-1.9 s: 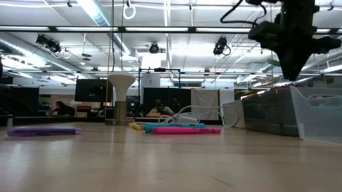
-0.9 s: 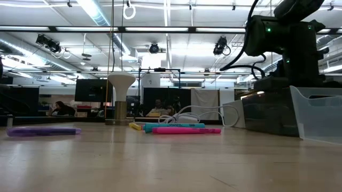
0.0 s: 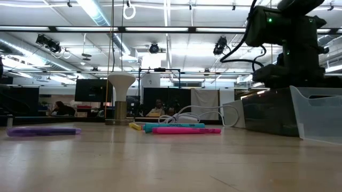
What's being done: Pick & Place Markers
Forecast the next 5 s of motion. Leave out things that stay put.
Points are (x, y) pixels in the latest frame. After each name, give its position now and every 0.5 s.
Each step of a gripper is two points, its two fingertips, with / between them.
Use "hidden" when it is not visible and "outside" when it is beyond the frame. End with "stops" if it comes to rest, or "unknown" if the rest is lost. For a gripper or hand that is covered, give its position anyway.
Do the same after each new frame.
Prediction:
robot's left gripper: outside outside outside outside outside outside (140, 5)/outside (85, 25)/(88, 18) (70, 10)/(72, 4) (58, 24)/(59, 10) (63, 54)/(66, 42)
robot's right gripper: (296, 123)/(307, 124) (272, 87)/(280, 91) (246, 59)/(250, 64) outside outside outside outside outside outside outside outside

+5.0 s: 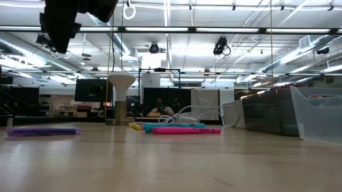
purple pen: (44, 131) (44, 131) (44, 131) (51, 122) (58, 113) (70, 94) (105, 32) hidden hidden hidden hidden
robot's left gripper: (63, 54)/(66, 42) (60, 98)/(57, 99) (47, 130)/(42, 135) (46, 138)/(39, 142) (46, 140)/(45, 141) (70, 97)/(70, 96) (109, 35)/(109, 32) outside outside outside outside

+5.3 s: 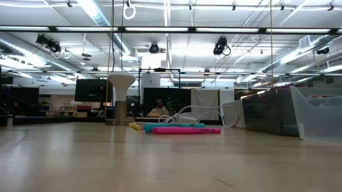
purple pen: hidden hidden hidden hidden hidden hidden hidden hidden hidden (269, 33) (290, 54)
robot's right gripper: outside outside outside outside outside outside outside outside (249, 3)/(249, 3) (277, 44)/(277, 44) (292, 60)/(292, 60)

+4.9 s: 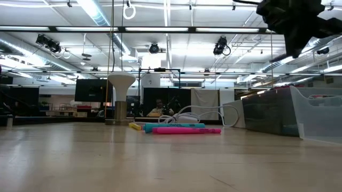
robot's left gripper: outside outside outside outside outside outside outside outside outside outside (132, 25)/(140, 14)
robot's right gripper: (291, 56)/(291, 56) (299, 90)/(299, 90) (298, 117)/(298, 117) (297, 121)/(298, 121) (289, 119)/(300, 122) (270, 100)/(279, 104) (223, 42)/(228, 49) outside outside outside outside

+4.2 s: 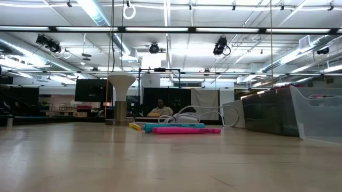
yellow pen: (135, 126) (135, 126) (135, 126) (135, 126) (135, 126) (135, 126) (133, 126) (129, 125) (129, 117) (138, 76) (142, 36)
robot's left gripper: outside outside (124, 41)/(134, 32) (112, 71)/(126, 66) (125, 95)/(136, 92) (126, 115)/(134, 114) (133, 125)/(139, 124) (132, 130)/(137, 129) (129, 119)/(132, 119) (144, 78)/(145, 77) (144, 38)/(144, 37)

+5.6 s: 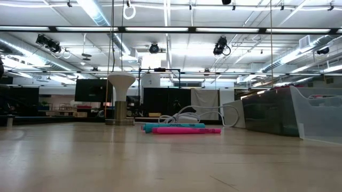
yellow pen: hidden hidden hidden hidden hidden hidden hidden hidden hidden (284, 2) (334, 10)

